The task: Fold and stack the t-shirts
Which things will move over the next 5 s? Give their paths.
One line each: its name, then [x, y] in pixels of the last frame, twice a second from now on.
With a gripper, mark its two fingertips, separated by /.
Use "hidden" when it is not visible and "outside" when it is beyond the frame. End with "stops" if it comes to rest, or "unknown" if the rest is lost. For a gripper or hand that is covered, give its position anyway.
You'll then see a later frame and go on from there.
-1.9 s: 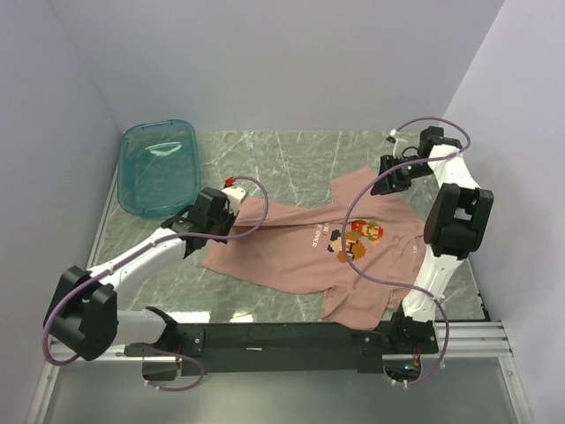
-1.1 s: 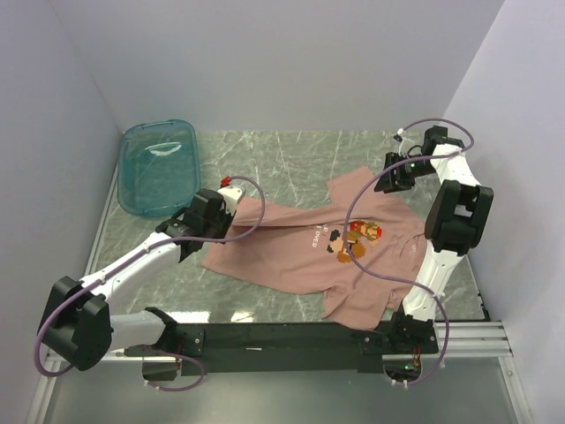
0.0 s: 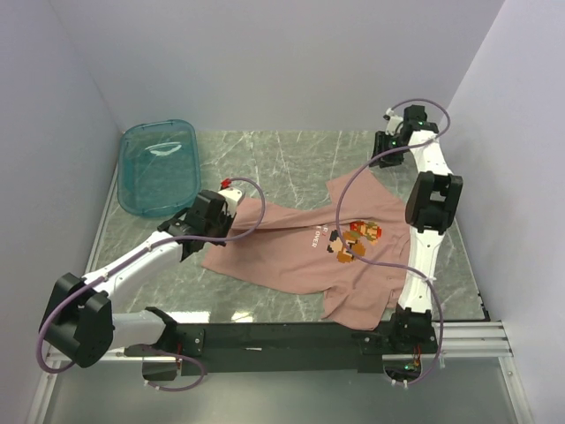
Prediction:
pink printed t-shirt: [330, 247] [330, 247] [330, 247] [330, 247] [330, 247] [330, 247] [331, 244] [338, 234] [349, 219] [360, 204] [332, 248]
robot's left gripper: [224, 232]/[224, 232] [224, 232]/[224, 232] [224, 232]/[224, 232] [224, 231]/[224, 231] [225, 231]/[225, 231] [226, 231]/[226, 231] [226, 227]/[226, 227] [230, 177]/[230, 177] [177, 87]/[177, 87] [127, 73]/[127, 73] [230, 155]/[230, 155]
robot's right gripper: [369, 166]/[379, 167] [363, 163]/[373, 162] [358, 169]/[367, 166] [356, 171]/[364, 167] [360, 171]/[368, 168] [362, 173]/[363, 173] [365, 177]/[365, 177] [389, 100]/[389, 100] [531, 6]/[531, 6] outside [404, 129]/[404, 129]

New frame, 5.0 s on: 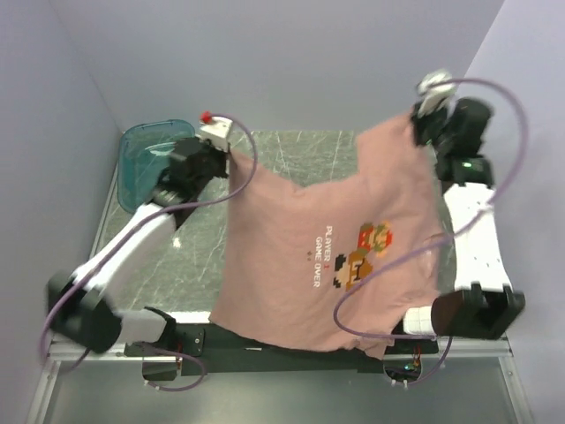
pink printed t-shirt: [334, 247] [307, 252] [307, 223] [304, 220] [303, 222] [302, 225] [301, 229] [300, 233] [300, 236] stops
robot's left gripper: [228, 149]/[228, 149] [233, 172]/[233, 172] [218, 146]/[218, 146] [216, 141]/[216, 141] [218, 146]/[218, 146] [217, 156]/[217, 156] [211, 153]/[211, 153] [211, 165]/[211, 165] [209, 172]/[209, 172] [209, 180]/[209, 180] [203, 176]/[215, 178]
robot's right gripper: [412, 117]/[412, 117] [374, 147]/[374, 147] [374, 120]/[374, 120] [369, 119]/[369, 119] [375, 128]/[375, 128] [376, 151]/[376, 151] [378, 158]/[378, 158] [380, 169]/[380, 169] [381, 180]/[381, 180] [379, 189]/[379, 189] [379, 193]/[379, 193]

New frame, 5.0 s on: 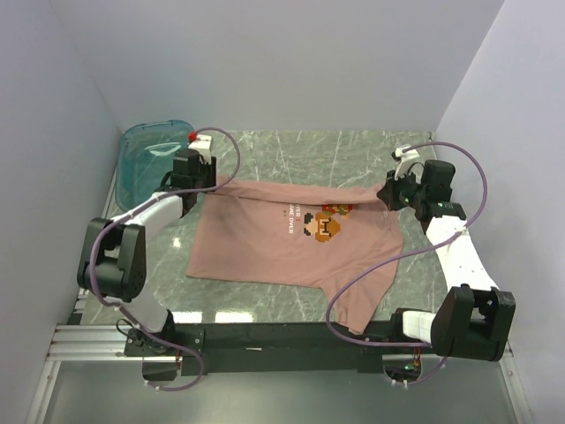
pink printed t-shirt: [300, 239] [300, 240] [300, 240] [300, 241] [300, 241] [300, 241] [300, 241] [301, 240] [310, 236] [319, 232] [328, 227]
robot's left gripper: [203, 176]/[215, 178] [200, 159]/[213, 161] [183, 167]/[202, 168] [181, 181]/[204, 180] [195, 191]/[214, 189] [196, 189]/[216, 187] [194, 195]/[214, 193] [194, 197]/[213, 195] [193, 199]/[213, 196] [203, 200]/[219, 197] [222, 187]/[238, 188]
robot's right gripper: [379, 193]/[379, 193] [374, 206]/[374, 206] [372, 218]/[372, 218] [369, 222]/[369, 222] [368, 230]/[368, 230] [379, 201]/[392, 199] [396, 195]/[405, 199] [395, 197]/[398, 199] [400, 188]/[400, 188] [409, 175]/[409, 175] [413, 169]/[413, 169]

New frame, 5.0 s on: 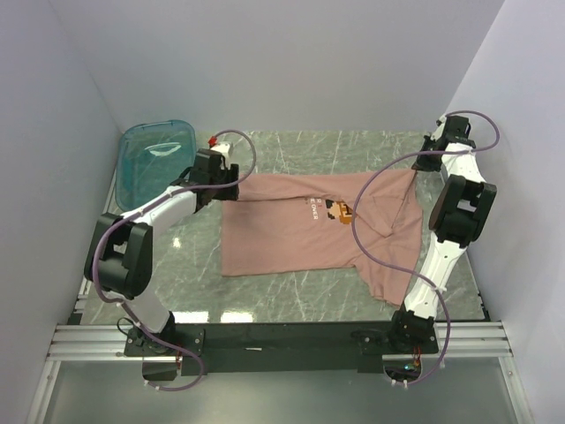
robot's left gripper: [223, 190]/[238, 191] [213, 198]/[230, 200] [207, 201]/[226, 202] [217, 204]/[234, 206] [220, 204]/[236, 205] [214, 212]/[231, 213] [213, 214]/[231, 214] [214, 219]/[237, 220] [232, 239]/[251, 243] [239, 278]/[250, 275] [235, 274]/[244, 268]
robot's right gripper: [414, 168]/[414, 168] [415, 166]/[418, 167] [403, 167]/[416, 171] [358, 188]/[368, 185] [336, 179]/[336, 179] [328, 190]/[328, 189] [330, 204]/[331, 203] [358, 198]/[366, 191] [392, 234]/[400, 230] [375, 277]/[378, 266] [378, 288]/[379, 275]

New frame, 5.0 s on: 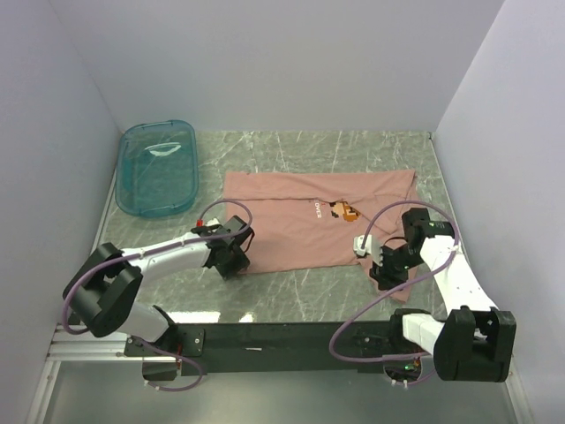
pink printed t-shirt: [331, 225] [330, 225] [325, 227] [317, 229] stops
robot's left gripper: [235, 274]/[244, 268] [229, 274]/[238, 265] [229, 269]/[229, 269] [210, 267]/[210, 267] [208, 262]/[208, 262] stops
robot's right gripper: [378, 288]/[379, 275] [380, 289]/[380, 275] [381, 289]/[381, 274] [381, 284]/[383, 263] [388, 308]/[383, 288] [373, 310]/[366, 294] [355, 306]/[354, 295] [348, 297]/[348, 297] [349, 301]/[351, 293] [345, 290]/[345, 290] [324, 257]/[326, 250]

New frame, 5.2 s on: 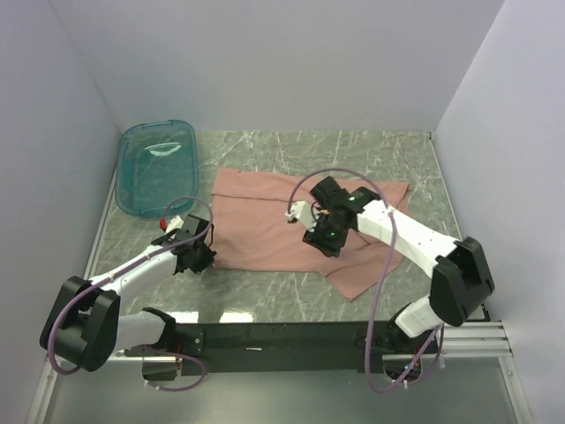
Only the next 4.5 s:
robot's right gripper: [327, 255]/[330, 243] [355, 299]/[351, 287] [354, 302]/[350, 293] [351, 302]/[347, 295] [352, 303]/[350, 297] [360, 294]/[360, 294] [380, 295]/[380, 295] [385, 283]/[385, 283] [388, 262]/[388, 262] [395, 229]/[395, 229]

